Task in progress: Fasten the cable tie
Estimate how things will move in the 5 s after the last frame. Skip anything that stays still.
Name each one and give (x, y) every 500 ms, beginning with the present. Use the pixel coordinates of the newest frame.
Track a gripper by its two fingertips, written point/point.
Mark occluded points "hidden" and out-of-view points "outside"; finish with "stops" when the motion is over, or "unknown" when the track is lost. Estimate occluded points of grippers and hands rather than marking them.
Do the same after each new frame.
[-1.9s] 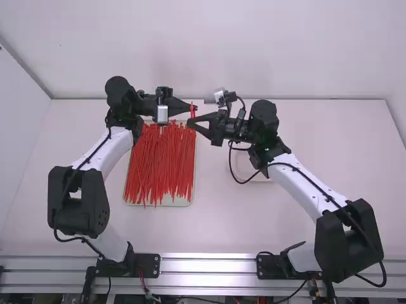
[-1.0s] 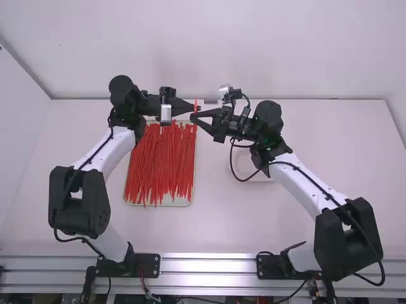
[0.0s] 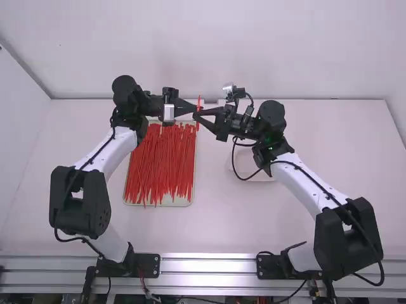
red cable tie: (198, 113) (198, 115) (198, 117) (198, 117) (196, 122) (199, 125) (202, 128) stops
robot's left gripper: (203, 109)/(203, 109) (202, 112)/(202, 112) (202, 113)/(202, 113) (202, 114)/(202, 114) (201, 119)/(201, 119) (204, 121)/(204, 121) (208, 125)/(208, 125) stops
robot's right gripper: (195, 113)/(195, 113) (195, 115)/(195, 115) (194, 116)/(194, 116) (194, 117)/(195, 116) (205, 118)/(207, 114) (205, 117)/(208, 110) (201, 117)/(203, 111) (199, 117)/(200, 114) stops

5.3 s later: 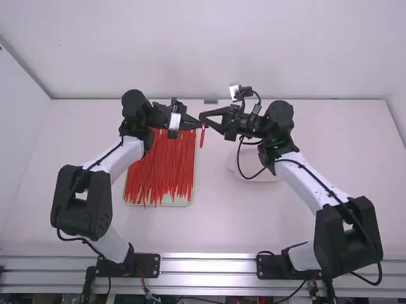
red cable tie: (203, 131) (203, 132) (203, 133) (204, 134) (203, 138) (202, 142) (202, 145) (201, 146) (203, 142) (203, 130) (203, 118)
robot's left gripper: (208, 126)/(208, 126) (209, 127)/(209, 127) (209, 130)/(209, 130) (209, 134)/(209, 134) (208, 141)/(208, 141) (206, 155)/(206, 155) (206, 164)/(206, 164) (206, 164)/(206, 164) (206, 163)/(206, 163) (206, 154)/(206, 154) (207, 142)/(207, 142)
robot's right gripper: (200, 115)/(200, 115) (200, 115)/(200, 115) (200, 114)/(200, 114) (200, 115)/(200, 115) (200, 116)/(200, 116) (199, 118)/(199, 118) (198, 120)/(198, 120) (197, 120)/(197, 120) (199, 117)/(199, 116) (226, 114)/(231, 112) (208, 131)/(213, 124)

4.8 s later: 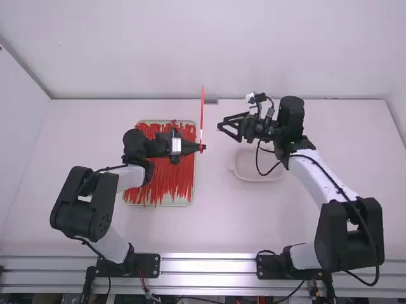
red cable tie: (202, 120) (204, 114) (206, 116) (223, 109) (248, 122) (251, 135) (253, 148) (255, 159) stops
robot's left gripper: (206, 147)/(206, 147) (208, 140)/(208, 140) (210, 143)/(210, 143) (210, 124)/(211, 153) (191, 133)/(197, 151) (183, 138)/(195, 152) (183, 138)/(195, 152) (183, 135)/(195, 148) (176, 135)/(190, 146) (169, 143)/(186, 152) (159, 143)/(175, 151)
robot's right gripper: (218, 124)/(224, 119) (201, 135)/(206, 127) (199, 132)/(199, 132) (215, 126)/(215, 126) (240, 135)/(240, 135) (256, 146)/(256, 146) (255, 156)/(255, 156) (243, 152)/(265, 155) (245, 146)/(269, 147) (245, 151)/(272, 152) (269, 145)/(292, 147)

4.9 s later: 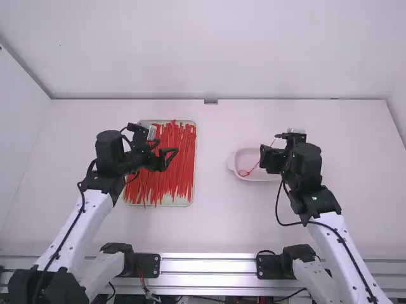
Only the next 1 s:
robot's left gripper: (160, 141)/(177, 149) (150, 163)/(162, 167) (140, 184)/(144, 184)
robot's right gripper: (263, 145)/(287, 146) (286, 160)/(301, 161) (286, 180)/(290, 180)

